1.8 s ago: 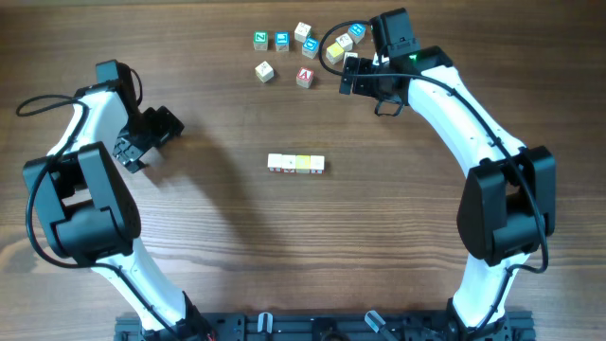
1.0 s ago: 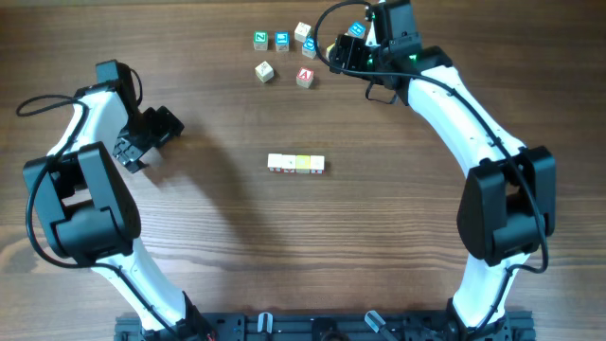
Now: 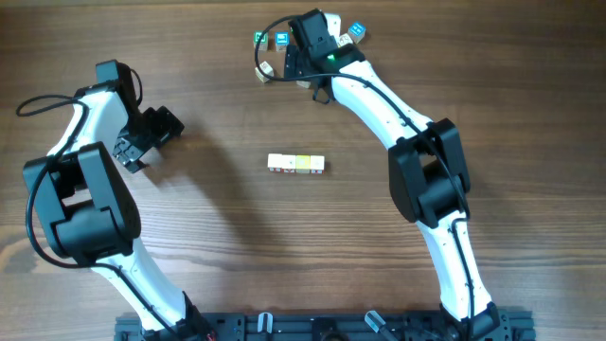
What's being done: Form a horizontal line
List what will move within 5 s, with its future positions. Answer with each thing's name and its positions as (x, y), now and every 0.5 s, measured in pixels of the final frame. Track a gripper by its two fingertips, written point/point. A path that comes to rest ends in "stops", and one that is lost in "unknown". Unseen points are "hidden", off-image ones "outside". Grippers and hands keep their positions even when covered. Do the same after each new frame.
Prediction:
robot's right gripper: (295, 60)/(335, 63) (300, 62)/(331, 70) (303, 75)/(319, 77) (306, 72)/(319, 72) (307, 54)/(318, 54) (238, 125)/(249, 123) (222, 149)/(233, 148) (231, 160)/(242, 159) (225, 163)/(249, 161) (215, 171)/(258, 170) (237, 175)/(249, 175)

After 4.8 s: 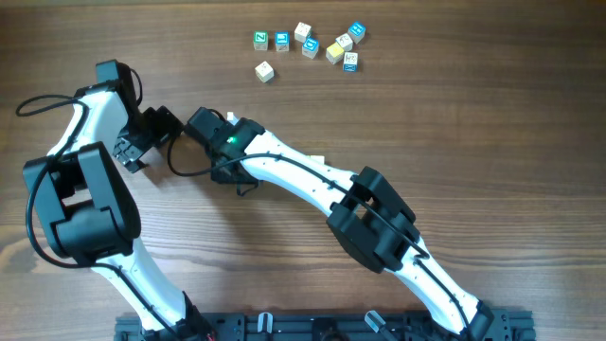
robot's right gripper: (229, 174)/(243, 174) (236, 175)/(254, 176) (243, 172)/(254, 173) (239, 173)/(261, 175) (224, 160)/(224, 160) (222, 139)/(222, 139) (244, 129)/(244, 129) (224, 128)/(224, 128) (218, 123)/(218, 123) stops

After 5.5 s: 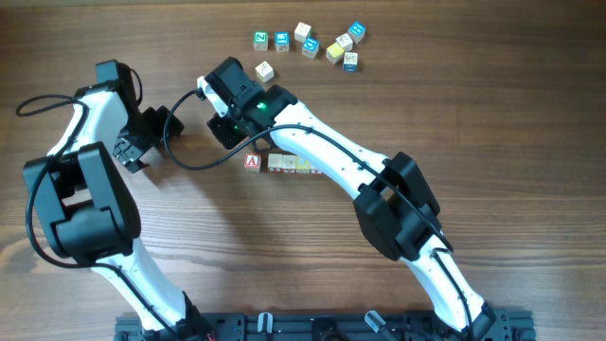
robot's right gripper: (221, 127)/(221, 126) (219, 124)/(219, 124) (219, 125)/(220, 124) (219, 125)/(220, 125) (229, 135)/(230, 135) (232, 140)/(232, 140) (233, 142)/(233, 142) (231, 140)/(231, 140) (233, 142)/(233, 142) (234, 143)/(234, 143) (232, 148)/(232, 148)

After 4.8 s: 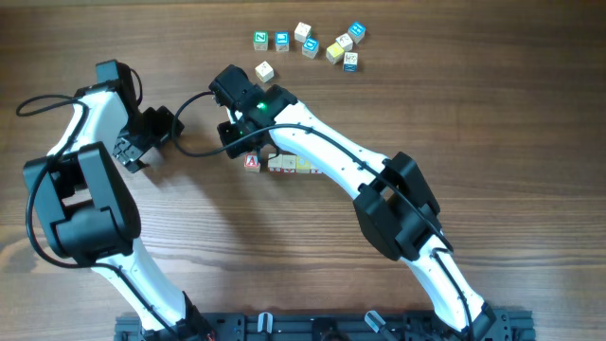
robot's left gripper: (147, 165)/(179, 137) (147, 165)/(179, 137) (147, 165)/(179, 137) (147, 165)/(179, 137) (147, 165)/(179, 137) (147, 165)/(179, 137) (147, 165)/(179, 137) (147, 165)/(178, 136) (148, 159)/(179, 131) (172, 146)/(172, 146) (189, 100)/(189, 100)
robot's right gripper: (235, 144)/(236, 144) (226, 159)/(227, 159) (230, 157)/(230, 157) (240, 158)/(240, 158) (245, 156)/(245, 156) (320, 94)/(321, 94) (403, 83)/(441, 98) (404, 35)/(441, 49) stops

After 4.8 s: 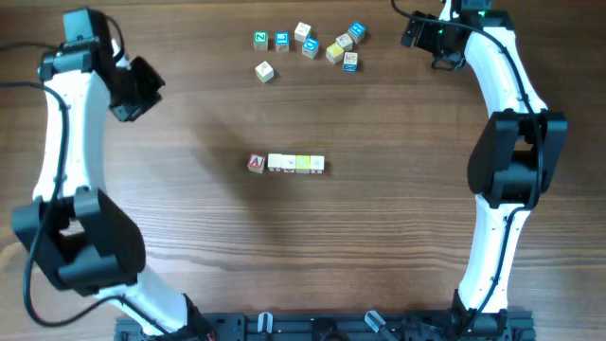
robot's left gripper: (160, 101)/(160, 101) (229, 117)/(229, 117) (235, 155)/(235, 155) (236, 158)/(236, 158) (239, 164)/(239, 164) (253, 166)/(253, 166) (255, 158)/(255, 158) (242, 157)/(243, 157) (176, 163)/(212, 142) (176, 163)/(212, 142) (146, 122)/(187, 96)

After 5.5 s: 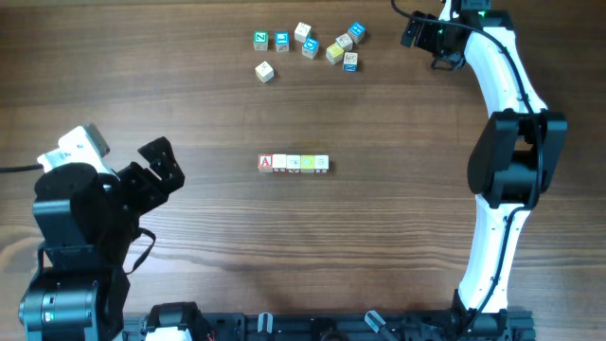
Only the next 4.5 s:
robot's left gripper: (117, 170)/(165, 142) (118, 155)/(164, 142) (133, 174)/(177, 165) (152, 188)/(192, 175) (150, 187)/(193, 176) stops
robot's right gripper: (404, 35)/(441, 49) (404, 35)/(441, 49) (404, 35)/(441, 49) (404, 35)/(441, 49) (404, 35)/(441, 49) (404, 35)/(441, 49) (404, 35)/(441, 49) (380, 22)/(420, 33) outside (372, 92)/(419, 96)

